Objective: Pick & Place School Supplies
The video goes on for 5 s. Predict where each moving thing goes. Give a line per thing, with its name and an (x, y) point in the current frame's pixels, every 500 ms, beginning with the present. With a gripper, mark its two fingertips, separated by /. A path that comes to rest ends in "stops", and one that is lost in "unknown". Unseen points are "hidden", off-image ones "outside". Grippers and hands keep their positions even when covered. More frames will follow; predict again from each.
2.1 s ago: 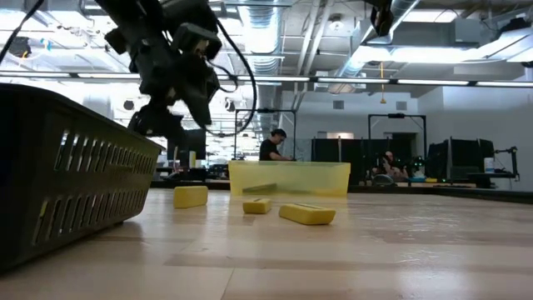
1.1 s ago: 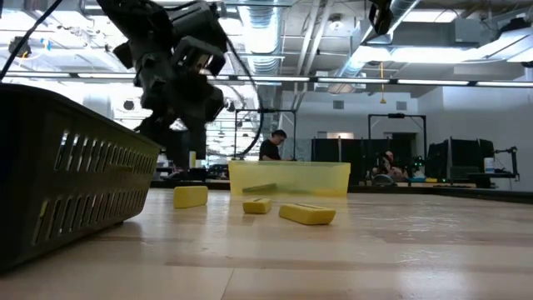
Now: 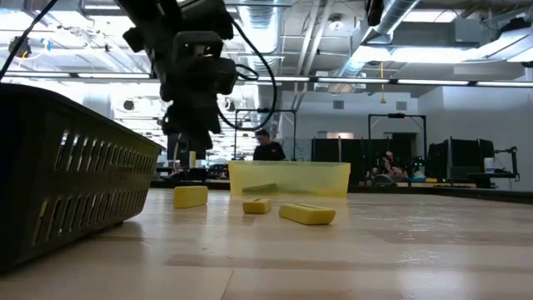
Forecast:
yellow eraser: (191, 197) (191, 197) (191, 197) (191, 197) (191, 197) (191, 197) (188, 196) (202, 157) (167, 73) (111, 83) (77, 90)
robot's left gripper: (212, 146)/(218, 132) (214, 168)/(230, 155) (198, 183)/(217, 177) (197, 181)/(218, 174) (186, 188)/(209, 182) (184, 199)/(208, 194) (178, 218)/(190, 217) (210, 168)/(213, 167) (186, 82)/(187, 78) (90, 108)/(87, 102) (105, 114)/(91, 80)

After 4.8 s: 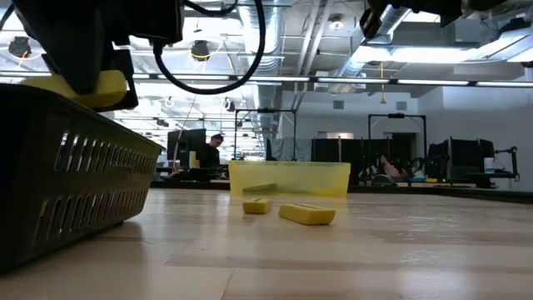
robot's left gripper: (93, 103)/(87, 90) (115, 117)/(106, 77) (270, 88)/(278, 70) (270, 152)/(270, 151) (256, 190)/(256, 190) (243, 196)/(243, 196) (253, 188)/(253, 188) (252, 199)/(252, 199) (203, 231)/(203, 231) (250, 181)/(250, 181) (261, 175)/(261, 175)

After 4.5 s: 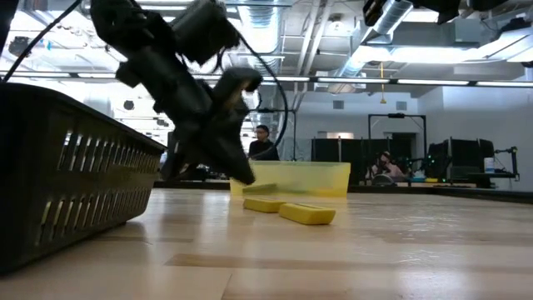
yellow eraser: (265, 205) (265, 205) (265, 205) (265, 205) (255, 201) stops
robot's left gripper: (250, 181)/(250, 181) (261, 175)/(261, 175) (256, 186)/(256, 186) (253, 199)/(253, 199) (236, 217)/(236, 217) (229, 210)/(229, 210) (264, 95)/(264, 95) (252, 132)/(247, 116) (255, 134)/(238, 124) (263, 170)/(243, 165) (253, 194)/(229, 191)

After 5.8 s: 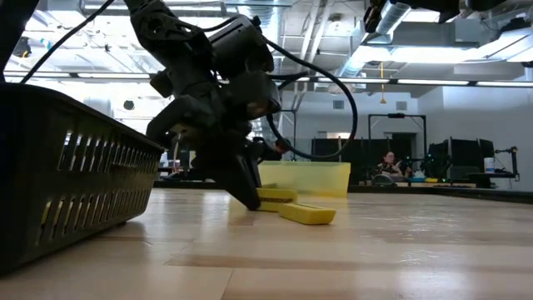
yellow eraser: (274, 200) (251, 136) (164, 73) (83, 92) hidden hidden hidden hidden hidden hidden hidden
robot's left gripper: (243, 226)/(240, 226) (245, 149)/(244, 148) (158, 66)/(154, 63) (65, 123)/(57, 119) (85, 132)/(42, 108) (251, 86)/(250, 82) (300, 116)/(300, 116) (299, 133)/(299, 133) (306, 165)/(306, 165) (305, 169)/(305, 169) (317, 127)/(317, 127)

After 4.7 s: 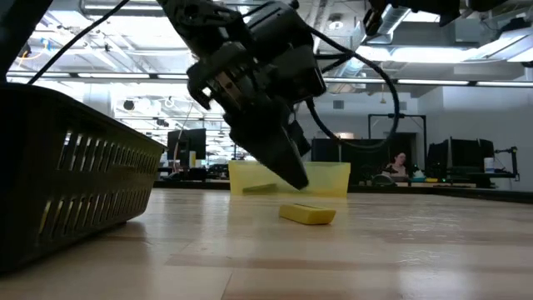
robot's left gripper: (299, 182)/(299, 182) (296, 70)/(296, 70) (242, 34)/(242, 34) (237, 54)/(237, 54) (236, 56)/(236, 56) (237, 53)/(237, 53) (238, 52)/(238, 52) (239, 51)/(239, 51) (239, 56)/(239, 56) (237, 63)/(237, 63) (236, 65)/(236, 65)
robot's right gripper: outside outside (351, 56)/(350, 56) (301, 129)/(301, 129) (276, 162)/(276, 162) (301, 212)/(301, 212) (302, 217)/(302, 217) (284, 85)/(284, 85) (279, 29)/(279, 29) (307, 78)/(307, 78) (299, 147)/(299, 147)

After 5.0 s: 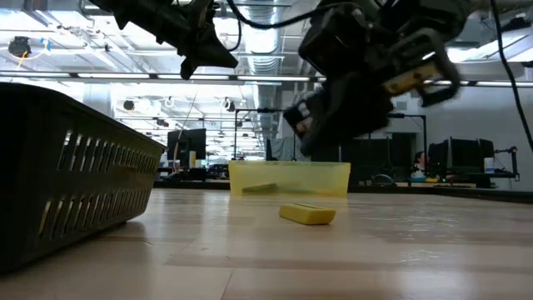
yellow eraser: (307, 214) (307, 214) (307, 214) (307, 214) (312, 213) (317, 211) stops
robot's right gripper: (299, 147)/(299, 147) (305, 194)/(305, 194) (307, 194)/(307, 194) (305, 214)/(305, 214) (320, 227)/(320, 227) (332, 233)/(332, 233) (328, 210)/(328, 210) (305, 175)/(305, 175) (318, 184)/(318, 184) (316, 187)/(316, 187) (313, 205)/(313, 205)

